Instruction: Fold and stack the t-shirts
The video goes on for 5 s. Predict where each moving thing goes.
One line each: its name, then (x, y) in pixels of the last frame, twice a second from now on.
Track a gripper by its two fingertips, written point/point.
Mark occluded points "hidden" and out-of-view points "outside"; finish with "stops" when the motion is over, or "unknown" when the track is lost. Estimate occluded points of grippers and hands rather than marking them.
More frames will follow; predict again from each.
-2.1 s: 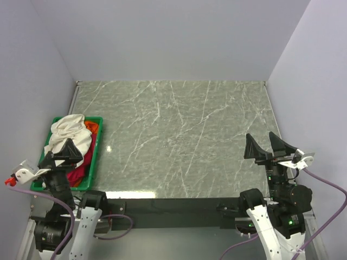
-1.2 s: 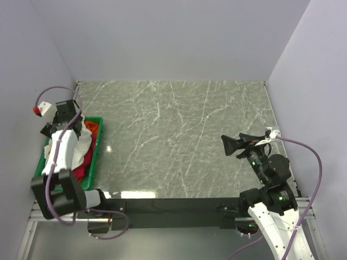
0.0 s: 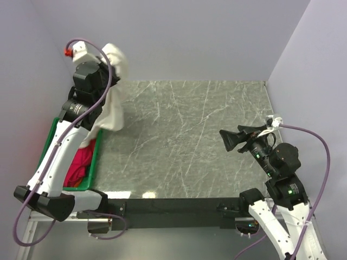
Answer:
cream white t-shirt: (106, 97) (139, 102) (150, 131) (157, 151) (157, 151) (157, 151) (157, 151) (163, 145) (174, 138) (184, 136) (184, 136)
robot's left gripper: (114, 67)/(114, 67) (159, 65)/(159, 65) (138, 113)/(149, 110) (116, 119)/(131, 113) (108, 138)/(123, 131) (105, 138)/(120, 131) (105, 138)/(120, 131) (106, 138)/(121, 132) (109, 140)/(124, 133) (112, 142)/(126, 136) (116, 146)/(129, 140)
robot's right gripper: (220, 129)/(236, 125) (225, 130)/(241, 127) (214, 133)/(230, 132) (183, 159)/(194, 152) (174, 174)/(179, 160) (171, 171)/(173, 158) (173, 158)/(173, 158) (204, 106)/(204, 106) (230, 74)/(230, 74) (208, 94)/(220, 93) (181, 161)/(191, 156)

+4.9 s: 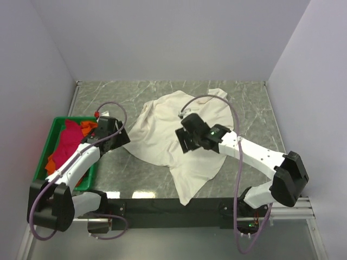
cream white t-shirt: (184, 136) (184, 136) (184, 135) (187, 121) (186, 125) (184, 134) (183, 136) (183, 136) (183, 136) (188, 133) (192, 126)
robot's left gripper: (114, 146)/(128, 139) (120, 148)/(131, 141) (127, 148)/(132, 145) (126, 124)/(126, 124) (130, 143)/(130, 143) (132, 157)/(145, 152) (117, 150)/(130, 144) (118, 148)/(131, 144) (118, 149)/(131, 145) (119, 148)/(131, 145) (119, 151)/(132, 146)
robot's right gripper: (183, 147)/(193, 142) (174, 181)/(183, 173) (179, 184)/(180, 183) (203, 147)/(203, 147) (208, 155)/(208, 155) (197, 178)/(207, 172) (209, 147)/(220, 149) (217, 145)/(227, 148) (218, 151)/(225, 153) (233, 135)/(233, 135) (237, 107)/(246, 113)

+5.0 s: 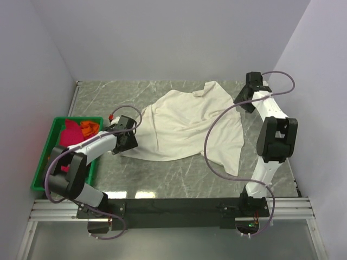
robot's left gripper: (119, 151)/(132, 147) (118, 155)/(131, 150) (119, 155)/(129, 151) (125, 147)/(125, 147) (125, 143)/(125, 143) stops
robot's right gripper: (238, 106)/(246, 111) (226, 139)/(238, 146) (228, 150)/(240, 157) (218, 160)/(228, 162) (210, 162)/(216, 162) (209, 160)/(214, 159) (211, 156)/(211, 156) (226, 135)/(232, 136) (210, 149)/(216, 148) (208, 152)/(214, 150) (213, 149)/(213, 149)

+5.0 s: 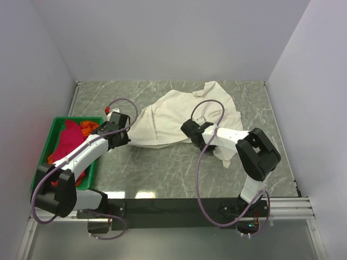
robot's right gripper: (213, 149)/(213, 149) (208, 150)/(216, 150) (218, 147)/(225, 149) (218, 149)/(221, 150) (225, 142)/(228, 144) (243, 144)/(247, 147) (236, 156)/(242, 160) (226, 164)/(233, 167) (233, 164)/(240, 168) (233, 165)/(239, 170) (239, 153)/(246, 158)

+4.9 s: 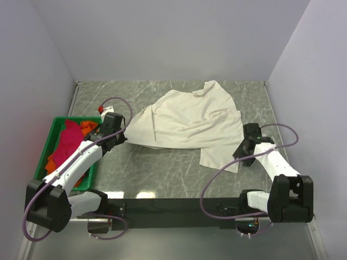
cream white t-shirt: (194, 124) (194, 124) (194, 124) (194, 124) (186, 109) (180, 108) (184, 128) (187, 129) (191, 115) stops
robot's left gripper: (121, 138)/(121, 138) (121, 138)/(121, 138) (120, 139)/(120, 139) (120, 139)/(120, 139) (112, 118)/(112, 118) (56, 73)/(56, 73) (69, 81)/(69, 81) (108, 84)/(108, 84) (112, 78)/(112, 78) (116, 84)/(116, 84) (123, 75)/(123, 75)
robot's right gripper: (237, 159)/(243, 164) (242, 137)/(248, 142) (241, 138)/(247, 143) (242, 141)/(243, 141) (254, 116)/(254, 116) (307, 72)/(307, 72) (296, 81)/(296, 81) (258, 84)/(258, 84) (254, 76)/(254, 76) (247, 80)/(247, 80) (242, 74)/(242, 74)

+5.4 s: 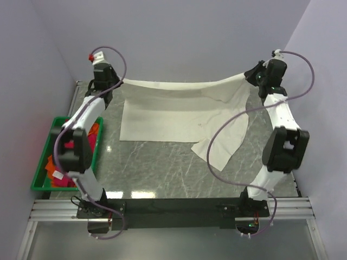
cream white t-shirt: (191, 113) (182, 129) (174, 144) (179, 149) (182, 144) stops
robot's left gripper: (118, 77)/(118, 77) (71, 75)/(71, 75) (51, 85)/(51, 85) (107, 91)/(107, 91) (121, 99)/(121, 99) (122, 94)/(122, 94) (126, 98)/(126, 98) (126, 99)/(126, 99) (127, 99)/(127, 99) (126, 100)/(126, 100) (126, 103)/(126, 103)
robot's right gripper: (246, 73)/(246, 73) (283, 77)/(283, 77) (299, 94)/(299, 94) (250, 90)/(250, 90) (233, 102)/(233, 102) (235, 95)/(236, 96) (231, 108)/(235, 111) (229, 117)/(233, 120) (228, 120)/(230, 122) (230, 121)/(230, 121) (239, 107)/(239, 107)

